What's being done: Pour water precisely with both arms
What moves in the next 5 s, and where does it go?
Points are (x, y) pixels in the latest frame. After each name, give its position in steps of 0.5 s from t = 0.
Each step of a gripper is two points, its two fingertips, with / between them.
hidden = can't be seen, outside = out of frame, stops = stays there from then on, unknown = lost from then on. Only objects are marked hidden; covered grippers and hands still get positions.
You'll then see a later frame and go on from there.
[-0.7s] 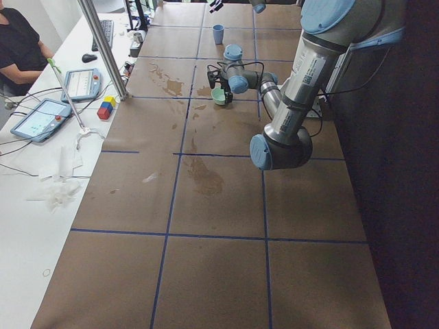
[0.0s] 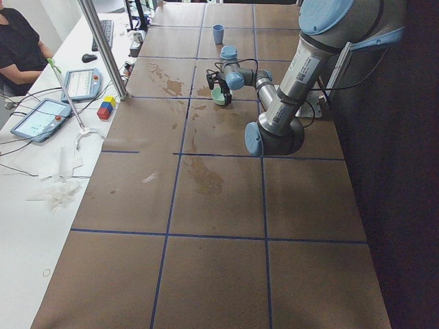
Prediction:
light green bowl: (219, 97) (219, 97) (219, 97) (218, 96) (217, 96) (214, 116) (211, 150) hidden hidden (216, 193) (216, 193)
robot's left gripper: (227, 105)/(224, 94) (226, 106)/(224, 99) (225, 106)/(224, 104) (222, 103)/(222, 103) (220, 105)/(220, 104) (215, 124)/(215, 124) (210, 156)/(210, 156) (207, 185)/(207, 185) (211, 194)/(211, 194) (211, 198)/(211, 197) (209, 203)/(211, 196)

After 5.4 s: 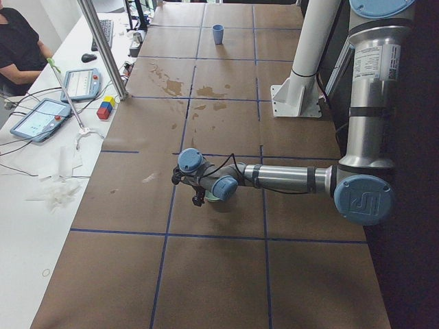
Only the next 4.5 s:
robot's left gripper: (204, 201)/(210, 186) (193, 211)/(199, 190) (194, 223)/(198, 200) (198, 235)/(203, 211) (211, 243)/(216, 218) (217, 240)/(221, 215) (217, 240)/(220, 215) (217, 236)/(220, 211) stops

